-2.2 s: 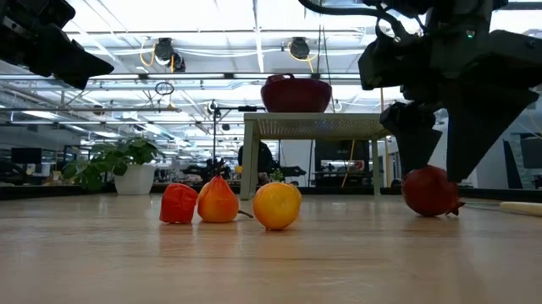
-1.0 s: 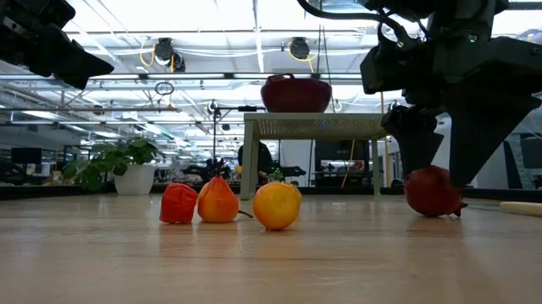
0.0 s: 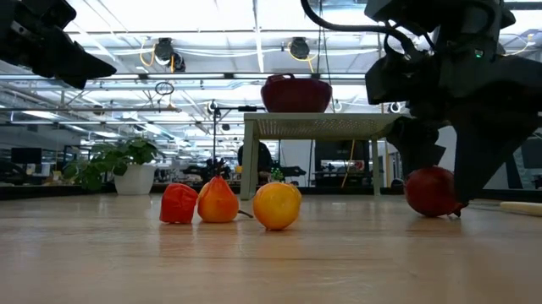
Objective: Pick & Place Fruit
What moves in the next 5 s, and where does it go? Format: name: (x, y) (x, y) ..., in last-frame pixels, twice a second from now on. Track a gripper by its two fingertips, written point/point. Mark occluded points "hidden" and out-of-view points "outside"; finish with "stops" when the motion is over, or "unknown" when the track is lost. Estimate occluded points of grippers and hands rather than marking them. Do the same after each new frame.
dark red pomegranate: (433, 192) (433, 192) (433, 192) (420, 166) (374, 93) (326, 38) (313, 40) (312, 57) (307, 68) (299, 71) (293, 76)
robot's right gripper: (453, 202)/(411, 200) (444, 202)/(409, 199) (438, 202)/(411, 199) (434, 197)/(413, 196) (363, 77)/(356, 94) (312, 23)/(317, 39) (306, 37)/(313, 48) (300, 57)/(308, 66) (299, 59)/(307, 69) (288, 63)/(298, 73) (288, 61)/(298, 71)

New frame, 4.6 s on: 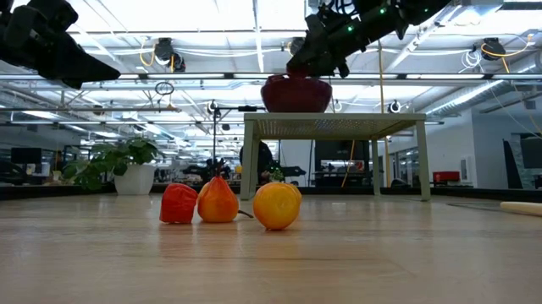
robot's right gripper: (288, 64)/(298, 73) (288, 61)/(298, 70) (287, 56)/(297, 66) (288, 20)/(297, 33) outside outside outside outside (276, 81)/(278, 101) (275, 160)/(280, 165) (275, 171)/(280, 173)

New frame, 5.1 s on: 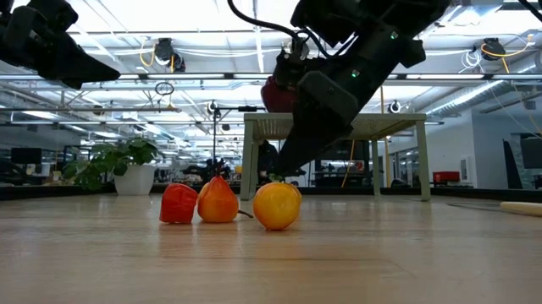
yellow-orange pear: (285, 198) (286, 198) (285, 198) (284, 198) (284, 198) (276, 104) (299, 34) (313, 42) (314, 62) (311, 80) (309, 84)
robot's left gripper: (119, 76)/(118, 74) (119, 75)/(118, 74) (108, 39)/(105, 37) (107, 44)/(104, 42) stops
robot's right gripper: (274, 171)/(280, 173) (276, 195)/(281, 194) (275, 198)/(281, 197) (279, 200)/(284, 199) (279, 199)/(283, 199) (267, 105)/(273, 115) (293, 19)/(300, 28) (308, 40)/(316, 44) (311, 65)/(318, 70) (304, 79)/(312, 83) (300, 77)/(309, 81)

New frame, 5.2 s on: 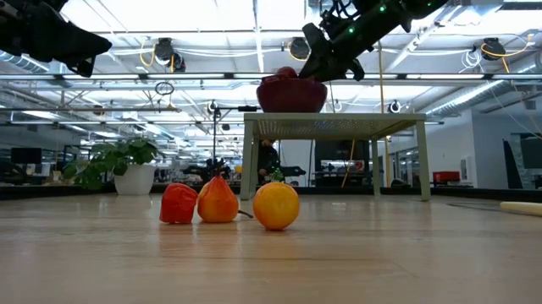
robot's right gripper: (300, 76)/(309, 81) (299, 76)/(310, 82) (303, 55)/(312, 62) (301, 7)/(302, 11) outside outside (259, 15)/(259, 15) (270, 75)/(270, 75) (265, 84)/(267, 104) (273, 94)/(275, 127) (272, 126)/(274, 151)

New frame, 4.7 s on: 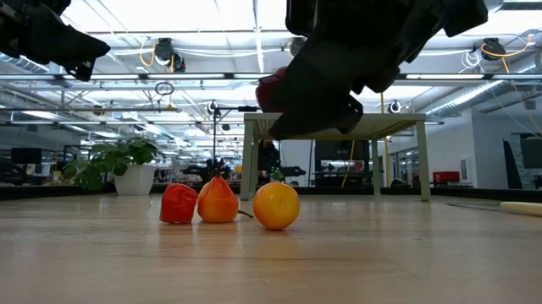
yellow-orange pear: (276, 206) (276, 206) (273, 205) (270, 204) (267, 204) (268, 203) (268, 203) (269, 203) (266, 203) (269, 202) (271, 193)
robot's right gripper: (272, 103)/(274, 134) (263, 141)/(267, 164) (273, 168)/(277, 184) (261, 192)/(269, 205) (261, 191)/(269, 204) (254, 185)/(263, 197) (267, 201)/(275, 208) (265, 202)/(272, 206) stops

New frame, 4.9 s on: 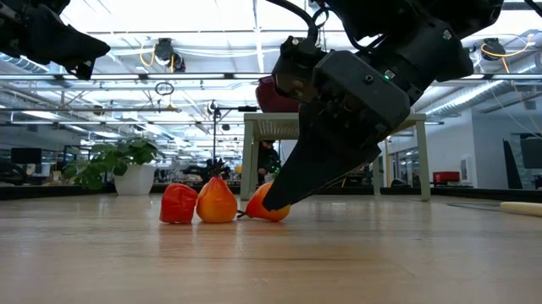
yellow-orange pear: (269, 202) (281, 132) (292, 63) (302, 15) (311, 53) (313, 73) (310, 81) (309, 83) stops
robot's right gripper: (265, 204)/(270, 206) (269, 170)/(272, 176) (278, 18)/(282, 34) (301, 10)/(307, 17) (304, 53)/(311, 57) (306, 70)/(313, 73) (301, 80)/(307, 83) (300, 80)/(309, 83) (303, 64)/(313, 69) (311, 32)/(319, 38) (331, 22)/(331, 23)

